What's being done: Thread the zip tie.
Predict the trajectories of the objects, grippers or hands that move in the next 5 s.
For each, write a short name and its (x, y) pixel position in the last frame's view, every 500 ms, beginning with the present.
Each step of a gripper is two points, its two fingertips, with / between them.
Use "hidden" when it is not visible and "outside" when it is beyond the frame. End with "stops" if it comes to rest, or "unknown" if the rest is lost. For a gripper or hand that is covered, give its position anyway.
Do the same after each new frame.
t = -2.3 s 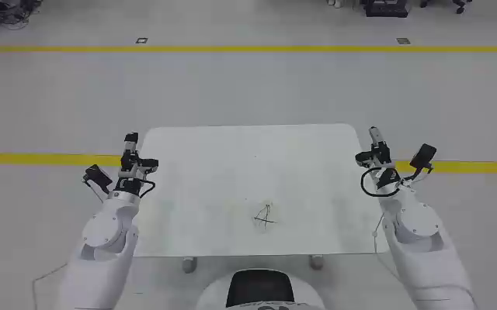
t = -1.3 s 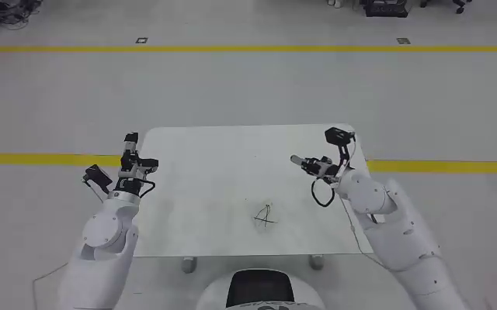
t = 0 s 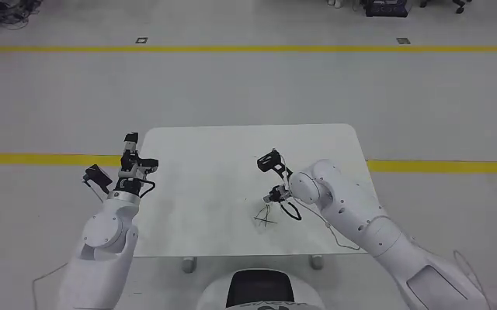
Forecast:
robot's right gripper: (262, 201)/(295, 181) (262, 211)/(290, 184) (262, 222)/(283, 190) (262, 226)/(279, 192) (257, 226)/(276, 193) (251, 228)/(274, 198) (250, 226)/(275, 199) (247, 225)/(275, 201) (243, 223)/(275, 205) (243, 222)/(276, 205) (246, 220)/(280, 209)

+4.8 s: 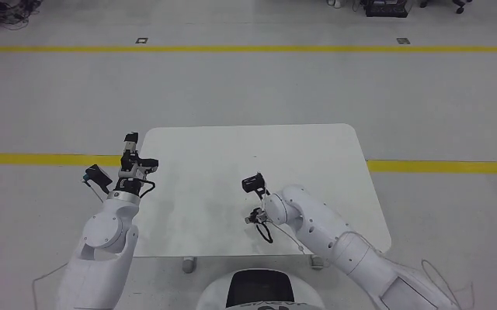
robot's right gripper: (243, 222)/(278, 207) (255, 216)/(275, 211) (256, 215)/(271, 212) (259, 214)/(270, 213) (261, 214)/(267, 213) (263, 214)/(267, 213) (262, 214)/(268, 213) (264, 213)/(264, 213) (260, 213)/(261, 212) (265, 209)/(266, 209) (263, 206)/(264, 206)

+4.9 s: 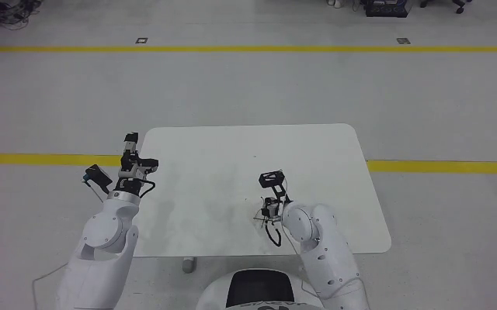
black zip tie: (263, 209) (257, 204) (254, 203) (254, 202) (257, 194) (260, 190) (261, 188) (268, 176) (270, 173) stops
robot's left gripper: (151, 162)/(132, 135) (151, 162)/(132, 135) (151, 162)/(132, 135) (151, 162)/(132, 135) (151, 162)/(132, 135) (151, 162)/(132, 135) (153, 160)/(143, 136) (167, 162)/(183, 152) (207, 160)/(241, 170) (213, 158)/(252, 183) (217, 158)/(255, 191)
robot's right gripper: (263, 206)/(264, 206) (256, 201)/(256, 201) (252, 199)/(252, 199) (255, 200)/(255, 200) (254, 194)/(254, 194) (260, 185)/(260, 185) (261, 182)/(261, 182) (269, 171)/(269, 171) (275, 165)/(275, 165) stops

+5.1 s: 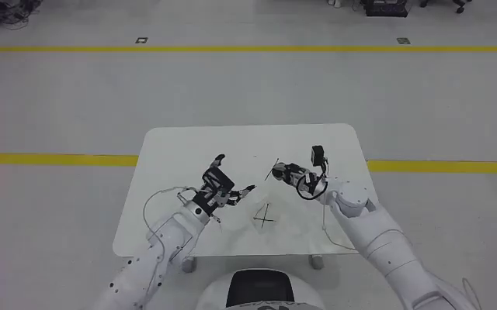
black zip tie: (272, 170) (270, 172) (267, 174) (263, 176) (260, 177) (259, 176) stops
robot's left gripper: (217, 154)/(253, 187) (224, 152)/(252, 188) (243, 160)/(256, 201) (247, 160)/(255, 201) (245, 156)/(253, 197) (246, 155)/(252, 195) (251, 168)/(253, 183) stops
robot's right gripper: (273, 165)/(273, 166) (271, 167)/(271, 167) (268, 170)/(268, 171) (262, 173)/(262, 173) (260, 174)/(260, 174) (260, 173)/(260, 173) (260, 172)/(260, 172) stops

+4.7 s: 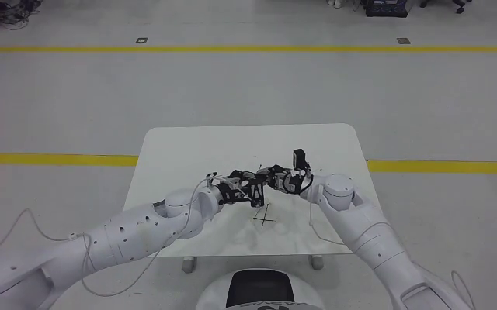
black zip tie: (256, 174) (256, 175) (255, 176) (250, 173) (245, 167) (248, 170) (252, 173) (256, 177) (259, 177) stops
robot's left gripper: (253, 170)/(254, 181) (253, 174)/(253, 178) (255, 176)/(255, 177) (248, 174)/(248, 174) (243, 164)/(243, 164) (247, 170)/(247, 170) (249, 167)/(249, 167) (253, 175)/(253, 175) (255, 175)/(256, 175) stops
robot's right gripper: (256, 171)/(256, 171) (256, 172)/(256, 172) (256, 171)/(256, 173) (267, 157)/(267, 186) (276, 156)/(273, 185) (287, 155)/(283, 181) (287, 155)/(283, 181) (289, 164)/(288, 182) (284, 168)/(282, 184) (284, 169)/(281, 184) (288, 171)/(279, 188)

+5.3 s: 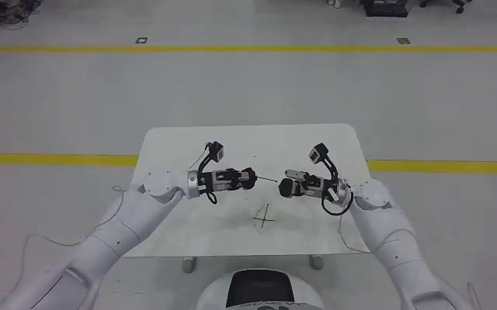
robot's left gripper: (256, 176)/(256, 176) (256, 179)/(256, 179) (257, 178)/(257, 178) (257, 178)/(257, 178) (257, 182)/(258, 176) (254, 193)/(255, 170) (258, 197)/(259, 173) (261, 194)/(262, 172) stops
robot's right gripper: (288, 171)/(279, 188) (288, 172)/(278, 188) (278, 178)/(275, 184) (275, 182)/(275, 182) (276, 181)/(276, 181) (274, 184)/(274, 184) (274, 184)/(273, 184) (272, 181)/(272, 181) (269, 182)/(269, 182) stops

